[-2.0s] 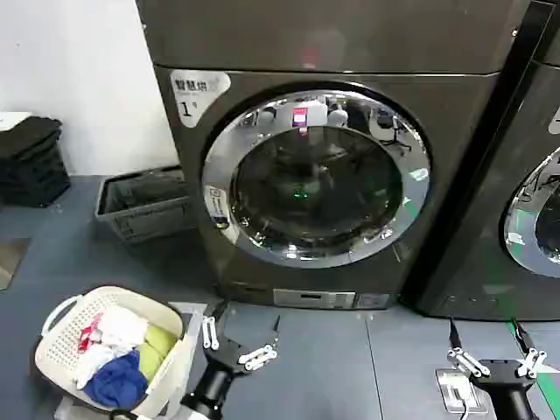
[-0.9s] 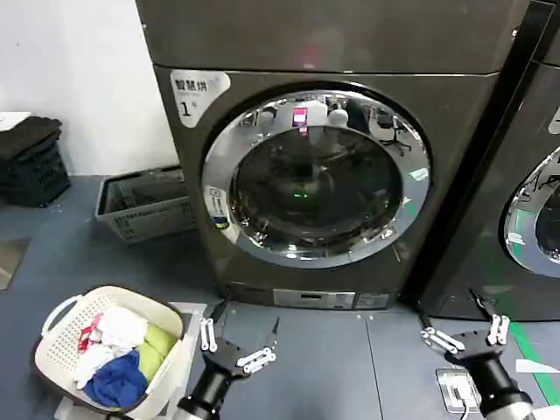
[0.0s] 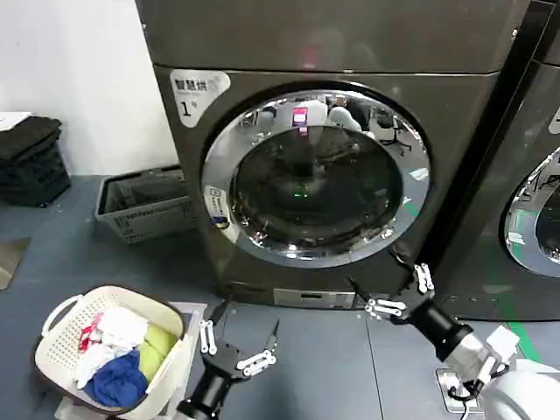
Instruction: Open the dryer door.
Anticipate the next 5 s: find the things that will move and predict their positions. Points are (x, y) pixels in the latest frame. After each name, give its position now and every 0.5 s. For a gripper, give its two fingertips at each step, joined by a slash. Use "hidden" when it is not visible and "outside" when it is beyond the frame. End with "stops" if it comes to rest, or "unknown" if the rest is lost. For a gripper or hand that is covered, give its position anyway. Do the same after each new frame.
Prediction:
round chrome-rimmed glass dryer door: (316, 178) (316, 178) (316, 178) (316, 178) (316, 178) (316, 178) (316, 178) (316, 178) (316, 178) (314, 183) (313, 191)
left gripper: (230, 299)/(279, 319) (226, 298)/(277, 319) (226, 297)/(276, 318) (226, 297)/(276, 318) (226, 297)/(276, 317) (226, 297)/(276, 317) (224, 296)/(276, 317) (224, 296)/(275, 317) (217, 297)/(268, 318) (190, 298)/(243, 316) (144, 271)/(193, 286)
right gripper: (347, 277)/(388, 249) (330, 267)/(363, 237) (310, 246)/(344, 218) (281, 240)/(314, 211) (251, 233)/(285, 205) (233, 228)/(265, 199) (219, 223)/(254, 194) (209, 220)/(243, 192) (198, 221)/(229, 194) (193, 236)/(226, 205) (202, 269)/(229, 229)

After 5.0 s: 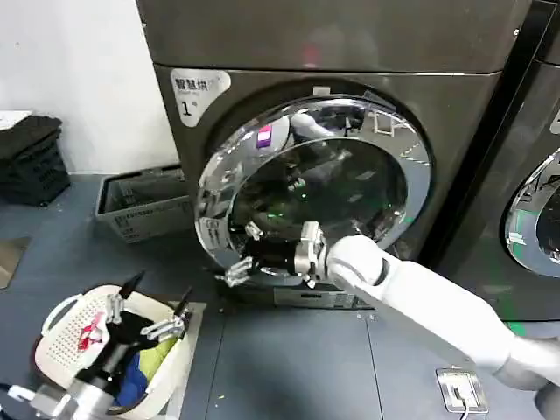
round chrome-rimmed glass dryer door: (313, 191) (313, 205) (321, 223) (329, 238) (336, 247) (344, 257) (389, 272) (434, 286) (480, 295) (523, 277) (533, 243)
left gripper: (144, 271)/(193, 286) (130, 250)/(175, 266) (151, 242)/(194, 261) (187, 235)/(224, 260) (246, 231)/(270, 265) (305, 227)/(317, 271) (338, 232)/(351, 280) (370, 237)/(386, 289) (402, 240)/(420, 293) (430, 235)/(451, 283) (446, 230)/(470, 276)
right gripper: (202, 269)/(229, 229) (220, 308)/(237, 257) (242, 355)/(255, 290) (281, 371)/(297, 304) (348, 339)/(378, 290) (415, 308)/(459, 276) outside outside outside outside outside

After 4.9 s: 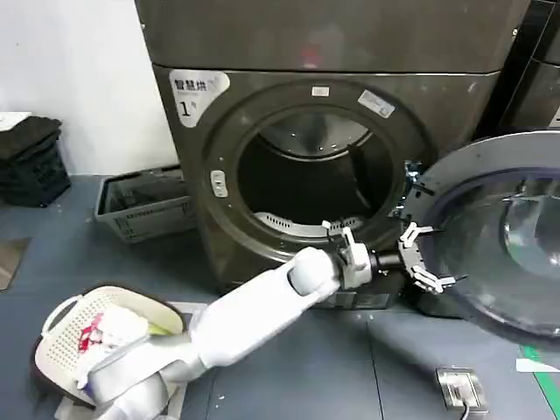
left gripper: (444, 230)/(468, 276) (455, 229)/(479, 276) (452, 233)/(475, 280) (429, 236)/(450, 285) (356, 236)/(382, 279) (247, 251)/(282, 276) (166, 270)/(212, 277) (129, 287)/(172, 281) (95, 318)/(135, 296) (82, 339)/(120, 313) (76, 346)/(114, 318)

